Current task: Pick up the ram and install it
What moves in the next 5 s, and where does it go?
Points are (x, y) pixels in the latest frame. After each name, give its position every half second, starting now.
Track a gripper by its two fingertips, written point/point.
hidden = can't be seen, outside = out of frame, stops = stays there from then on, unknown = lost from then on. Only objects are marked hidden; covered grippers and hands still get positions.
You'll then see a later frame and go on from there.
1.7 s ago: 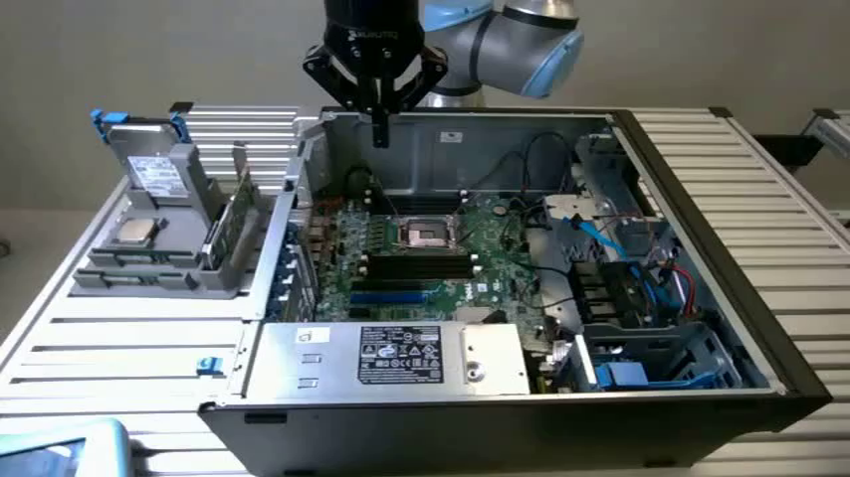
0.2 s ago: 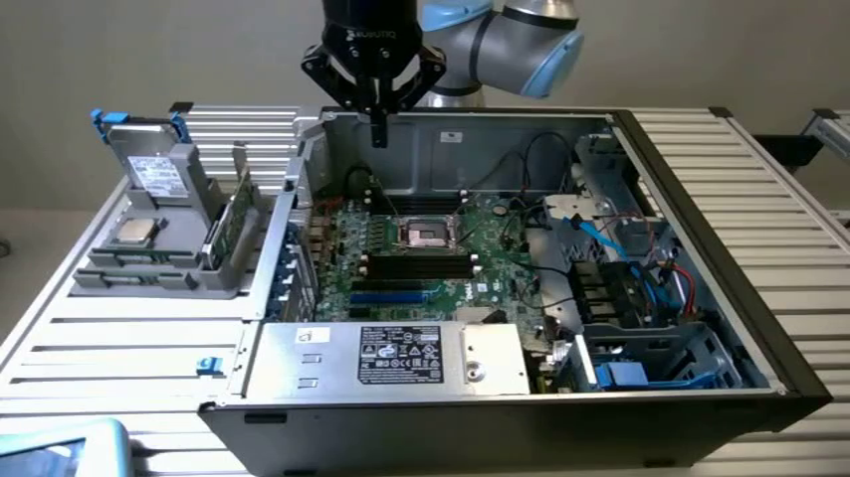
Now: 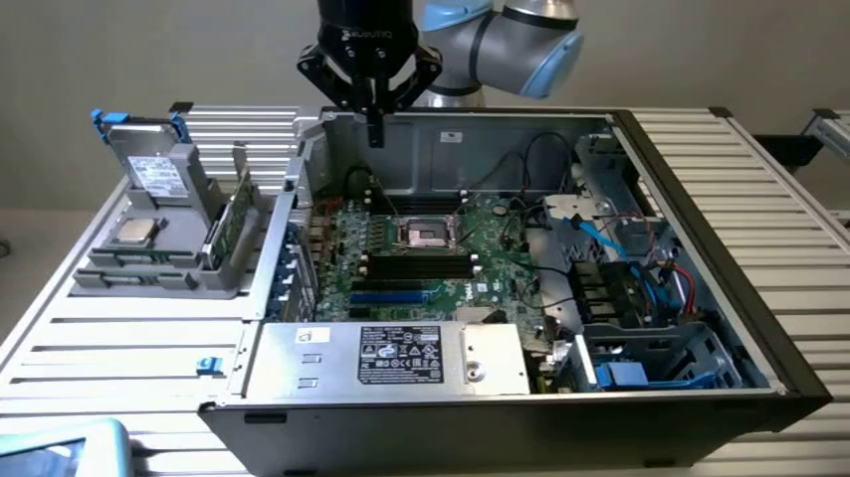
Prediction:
gripper: (379, 141)/(378, 141) (365, 141)/(364, 141) (347, 141)/(346, 141) (328, 140)/(327, 140) (312, 140)/(311, 140) (290, 140)/(288, 140) (267, 140)/(266, 140) (245, 140)/(244, 140) (222, 141)/(221, 141) (199, 141)/(198, 141) (176, 142)/(175, 142)

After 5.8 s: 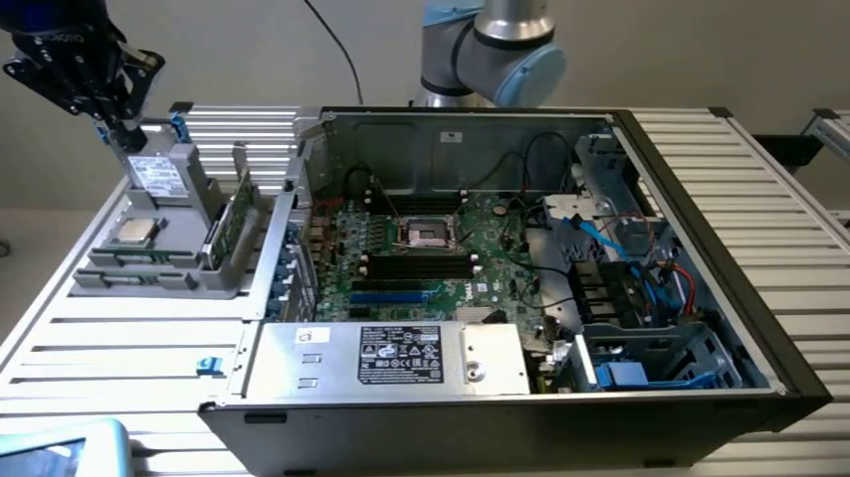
gripper: (139, 146)/(138, 146) (116, 148)/(115, 148) (94, 151)/(93, 151) (79, 153)/(78, 153) (76, 152)/(75, 152) stops

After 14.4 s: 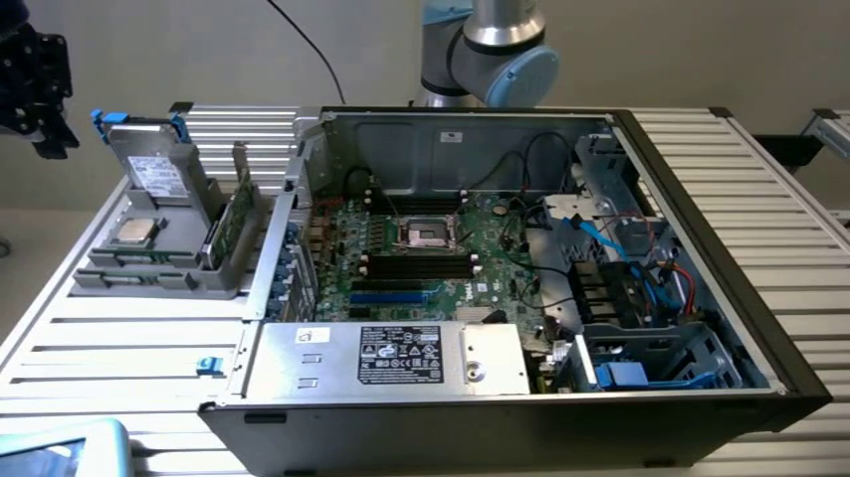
gripper: (64, 147)/(56, 155) (68, 143)/(52, 158) (68, 145)/(48, 163) (69, 150)/(49, 169) (76, 159)/(56, 178) (86, 166)/(66, 185) (91, 173)/(72, 192) (96, 179)/(78, 198) (100, 186)/(83, 205) (104, 192)/(87, 211) (108, 199)/(91, 218)

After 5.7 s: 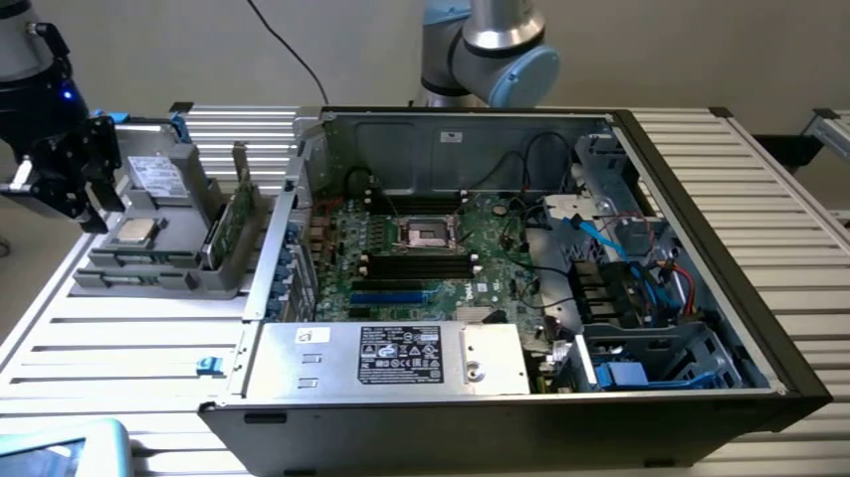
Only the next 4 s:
gripper: (112, 210)/(96, 230) (120, 216)/(104, 236) (124, 220)/(106, 244) (127, 226)/(108, 251) (131, 232)/(112, 257) (136, 235)/(118, 260) (137, 239)/(121, 264) (138, 248)/(122, 274) (142, 253)/(127, 279)

